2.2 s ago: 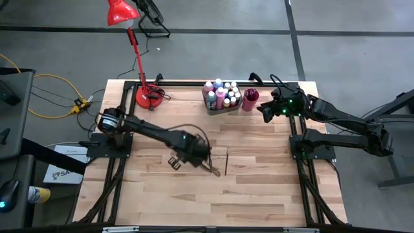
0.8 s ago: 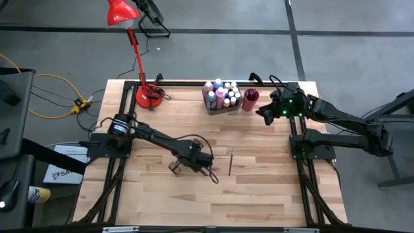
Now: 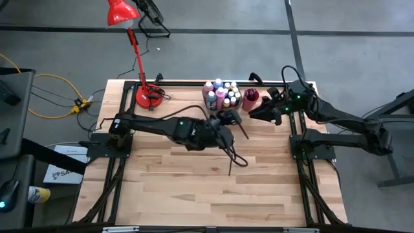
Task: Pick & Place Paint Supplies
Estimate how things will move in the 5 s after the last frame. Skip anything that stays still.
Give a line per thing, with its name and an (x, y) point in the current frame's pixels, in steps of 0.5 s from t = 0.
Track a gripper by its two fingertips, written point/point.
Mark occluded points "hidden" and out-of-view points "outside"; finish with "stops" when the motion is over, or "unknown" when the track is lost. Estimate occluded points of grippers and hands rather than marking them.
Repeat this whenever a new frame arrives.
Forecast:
dark paintbrush: (241, 127) (243, 127) (241, 128) (239, 128) (237, 129) (238, 130) (237, 130) (234, 124) (233, 111) hidden hidden
robot's left gripper: (229, 109)/(229, 109) (234, 107)/(234, 107) (234, 107)/(234, 107) (235, 106)/(235, 106) (235, 106)/(235, 106) (235, 106)/(235, 106) (235, 106)/(235, 106) (234, 105)/(234, 105) (219, 97)/(215, 101) (212, 103)/(210, 109) (219, 116)/(219, 122)
robot's right gripper: (249, 116)/(248, 114) (248, 117)/(242, 114) (239, 115)/(233, 113) (238, 115)/(237, 115) (237, 114)/(237, 114) (237, 115)/(237, 114) (235, 118)/(230, 115) (230, 114)/(230, 114) (229, 102)/(229, 102) (250, 79)/(250, 79) (251, 82)/(251, 82)

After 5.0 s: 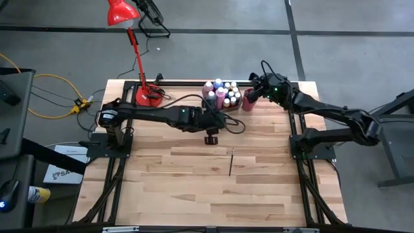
robot's left gripper: (219, 116)/(219, 122) (216, 115)/(217, 122) (197, 115)/(198, 122) (171, 120)/(172, 126) (159, 124)/(159, 131) (159, 129)/(158, 136) stops
robot's right gripper: (251, 82)/(251, 82) (249, 84)/(254, 81) (252, 89)/(257, 87) (245, 103)/(246, 101) (231, 122)/(232, 121) (226, 147)/(228, 147) (230, 151)/(235, 150) (230, 147)/(237, 147) (229, 150)/(236, 150) (232, 149)/(232, 149) (230, 142)/(230, 142)

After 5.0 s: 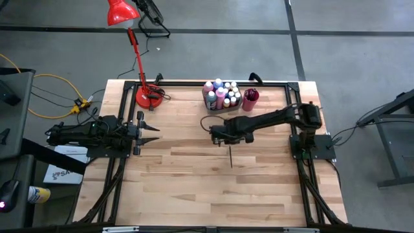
thin black paintbrush: (230, 154) (238, 116) hidden hidden (239, 95) (239, 95) (239, 95) (241, 95) (247, 95) (251, 95) (251, 95)
robot's right gripper: (230, 142)/(230, 142) (243, 98)/(243, 98) (255, 72)/(255, 72) (257, 69)/(257, 69) (254, 72)/(254, 72) (254, 73)/(255, 73) (254, 72)/(254, 72) (252, 72)/(257, 71) (247, 108)/(249, 103) (247, 133)/(248, 130) (256, 135)/(256, 132)

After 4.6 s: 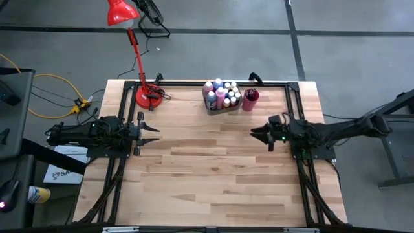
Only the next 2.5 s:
robot's right gripper: (249, 134)/(250, 131) (257, 135)/(258, 132) stops

